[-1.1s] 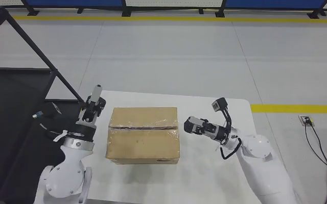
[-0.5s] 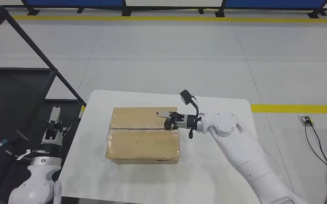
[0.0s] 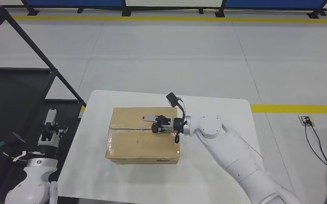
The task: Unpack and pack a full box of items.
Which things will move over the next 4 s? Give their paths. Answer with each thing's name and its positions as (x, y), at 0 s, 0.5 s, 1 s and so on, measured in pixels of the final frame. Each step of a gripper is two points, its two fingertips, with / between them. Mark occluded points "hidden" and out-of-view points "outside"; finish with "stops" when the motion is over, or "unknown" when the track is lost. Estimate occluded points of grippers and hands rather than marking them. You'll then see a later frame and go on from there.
robot's left gripper: (61, 124)/(53, 109) (57, 132)/(45, 118) (54, 136)/(42, 123) (60, 134)/(50, 121) (66, 131)/(58, 118) (71, 128)/(64, 115) (74, 126)/(69, 113) (77, 125)/(73, 112) (79, 124)/(75, 111)
robot's right gripper: (144, 117)/(154, 126) (122, 118)/(137, 127) (107, 116)/(123, 127) (98, 121)/(115, 132) (104, 121)/(121, 130) (115, 120)/(130, 129) (126, 120)/(140, 129) (150, 115)/(162, 129) (170, 111)/(175, 127)

